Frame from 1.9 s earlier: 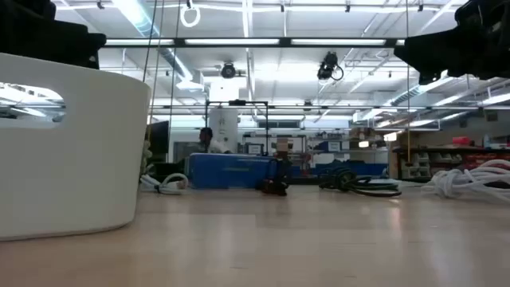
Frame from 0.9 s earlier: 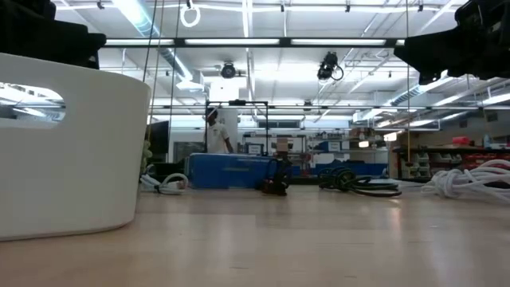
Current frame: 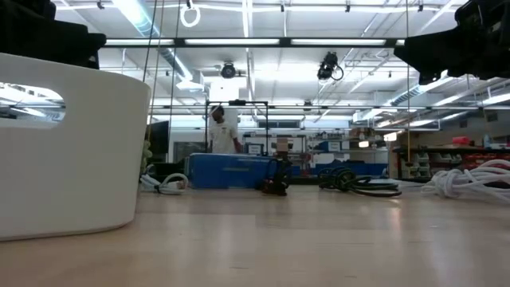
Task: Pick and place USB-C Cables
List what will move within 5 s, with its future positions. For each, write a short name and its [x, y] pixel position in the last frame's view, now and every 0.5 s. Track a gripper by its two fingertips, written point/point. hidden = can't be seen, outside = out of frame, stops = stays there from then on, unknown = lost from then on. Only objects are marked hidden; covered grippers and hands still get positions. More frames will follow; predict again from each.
right gripper: [394, 53]/[395, 49] [394, 53]/[395, 49] [394, 53]/[395, 49] [394, 53]/[395, 49] [397, 42]/[398, 38] [402, 23]/[403, 20] [406, 5]/[408, 2] [351, 65]/[347, 58] [403, 136]/[406, 136] [449, 158]/[456, 160] [465, 162]/[476, 165]

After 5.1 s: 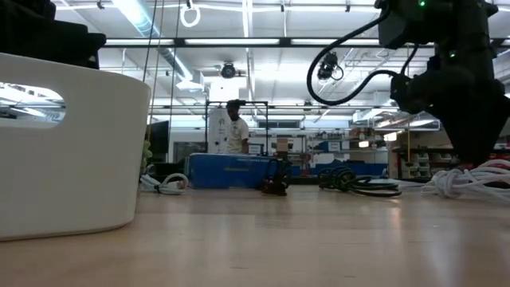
large white cable bundle: [472, 181] [467, 182] [432, 147] [303, 62] [191, 40] [128, 45] [82, 47] [36, 49] hidden hidden hidden
right gripper: [467, 163]/[479, 166] [466, 182]/[474, 183] [425, 149]/[430, 150] [299, 70]/[302, 67] [182, 42]/[183, 37] [129, 56]/[126, 50] [101, 74]/[92, 69] [73, 92]/[57, 88] [96, 80]/[108, 90] [151, 98]/[151, 101] [159, 123]/[159, 126]

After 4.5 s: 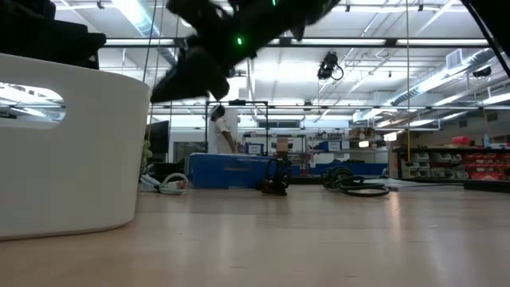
small white cable with black tie: [163, 183] [163, 183] [163, 183] [163, 183] [163, 183] [164, 174] [167, 151] [171, 129] [147, 99] [83, 61] hidden
right gripper: [151, 98]/[151, 101] [159, 123]/[159, 126] [167, 147]/[167, 150] [164, 160]/[166, 163] [162, 172]/[164, 176] [164, 170]/[167, 174] [172, 145]/[175, 149] [181, 121]/[184, 125] [163, 89]/[166, 94] [106, 47]/[109, 53] [90, 66]/[99, 72]

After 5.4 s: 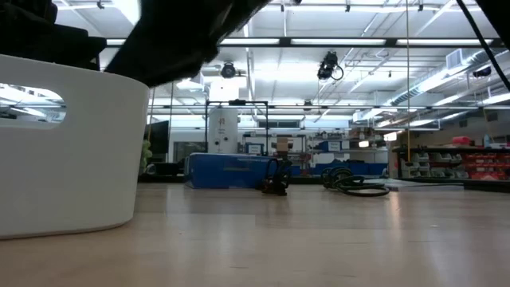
black cable with red tie: [274, 178] [274, 178] [274, 178] [274, 178] [264, 170] [216, 112] [113, 37] [39, 31] [36, 73] [58, 89] [88, 103]
right gripper: [86, 94]/[100, 99] [188, 128]/[203, 137] [263, 154]/[286, 166] [266, 168]/[295, 178] [260, 174]/[272, 174] [219, 108]/[225, 106] [122, 29]/[127, 29] [52, 0]/[57, 0] [46, 7]/[53, 6] [59, 32]/[73, 27] [92, 11]/[103, 20]

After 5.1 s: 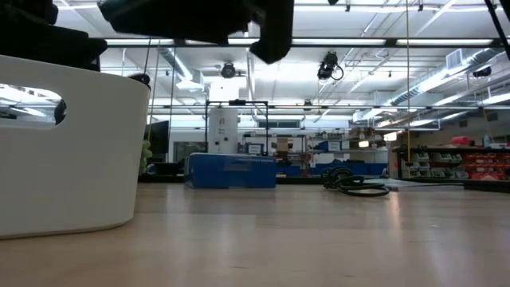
black cable with red tie: [94, 106] [94, 107] [84, 112] [82, 115] stops
coiled black cable: [355, 182] [355, 182] [355, 182] [355, 182] [355, 182] [355, 182] [355, 182] [351, 182] [350, 182] [282, 151] [145, 11]
right gripper: [99, 6]/[109, 18] [116, 57]/[127, 67] [124, 78]/[135, 82] [196, 91]/[202, 94] [279, 129]/[284, 133] [331, 154]/[349, 156] [331, 155]/[363, 156] [325, 176]/[353, 177] [335, 187]/[342, 187] [267, 142]/[277, 144] [145, 3]/[155, 3]

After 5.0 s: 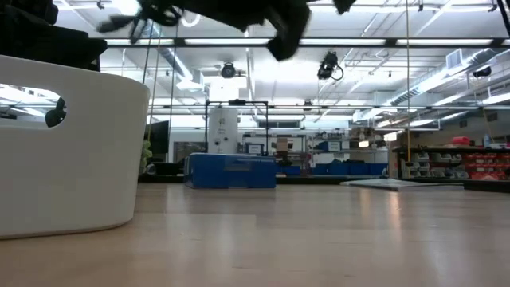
black cable with red tie: [81, 116] [81, 116] [80, 117] [72, 119] [70, 120] [69, 120] [69, 120] [69, 120] [69, 120] [68, 124] hidden
coiled black cable: [145, 11] [46, 33] [36, 67] [45, 86] [49, 87] [52, 87] [53, 88] [53, 88] [53, 88] [53, 94] [51, 98]
right gripper: [145, 3]/[155, 3] [57, 33]/[68, 34] [39, 59]/[48, 63] [37, 77]/[44, 81] [23, 53]/[15, 49] [14, 25]/[0, 20] [12, 0]/[0, 0] outside outside [16, 60]/[4, 56] [20, 82]/[8, 80]

